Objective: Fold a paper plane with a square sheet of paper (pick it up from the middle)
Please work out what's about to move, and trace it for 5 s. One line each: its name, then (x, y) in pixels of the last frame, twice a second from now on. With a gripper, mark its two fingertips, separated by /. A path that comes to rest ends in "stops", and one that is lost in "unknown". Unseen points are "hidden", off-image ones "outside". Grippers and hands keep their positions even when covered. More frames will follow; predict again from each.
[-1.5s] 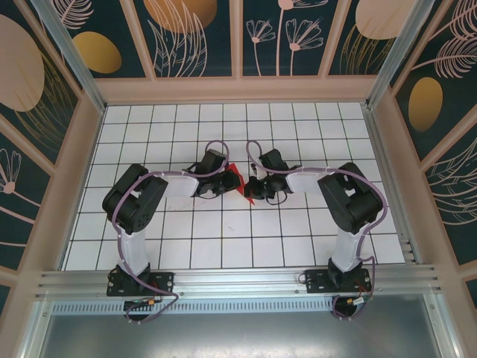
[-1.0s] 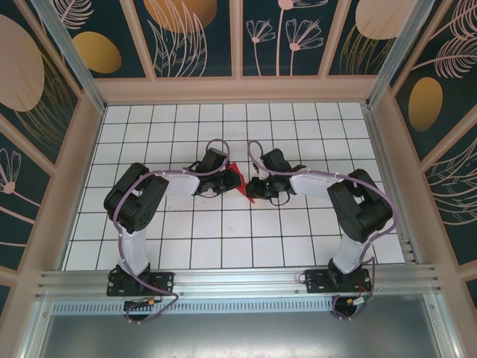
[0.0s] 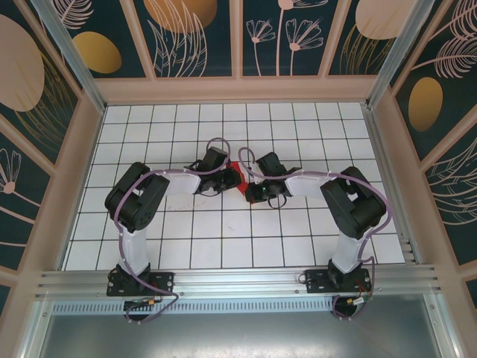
robot's right gripper: (247, 197)/(247, 197) (249, 195)/(250, 195) (248, 198)/(248, 198) (248, 198)/(248, 198) (248, 197)/(249, 197) (249, 196)/(249, 196) (251, 188)/(252, 189) (249, 195)/(249, 195) (253, 198)/(254, 198) (250, 192)/(251, 192) (251, 196)/(252, 196)

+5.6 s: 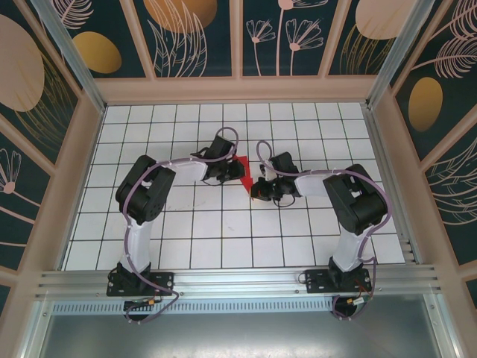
robot's left gripper: (238, 174)/(242, 173) (228, 165)/(232, 164) (217, 153)/(221, 152) (239, 168)/(241, 168) (238, 164)/(241, 163) (230, 162)/(233, 161) (220, 156)/(225, 155) (203, 144)/(219, 141) (230, 163)/(245, 160) (232, 170)/(240, 168) (233, 172)/(233, 172)
robot's right gripper: (251, 196)/(252, 196) (251, 196)/(251, 196) (251, 196)/(251, 196) (251, 196)/(251, 196) (251, 196)/(251, 196) (251, 196)/(251, 196) (251, 195)/(251, 195) (257, 165)/(270, 169) (280, 169)/(298, 178) stops

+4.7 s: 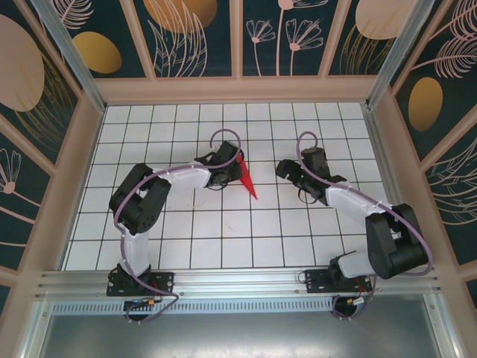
red paper plane: (241, 172) (243, 171) (258, 168) (250, 181) (249, 181) (248, 181) (246, 177) (247, 174) (248, 170) stops
robot's left gripper: (232, 173)/(237, 171) (235, 169)/(236, 169) (249, 164)/(249, 164) (241, 178)/(242, 178) (240, 179)/(241, 178) (240, 178)/(240, 178) (227, 173)/(235, 170) (186, 169)/(202, 162) (180, 175)/(198, 167) (143, 162)/(167, 150) (117, 177)/(143, 166)
robot's right gripper: (281, 169)/(299, 178) (277, 170)/(294, 178) (260, 170)/(276, 174) (253, 180)/(263, 182) (248, 181)/(258, 181) (246, 187)/(254, 186) (250, 183)/(251, 183) (250, 174)/(252, 174) (248, 175)/(254, 175) (268, 136)/(294, 143) (337, 159)/(361, 170)

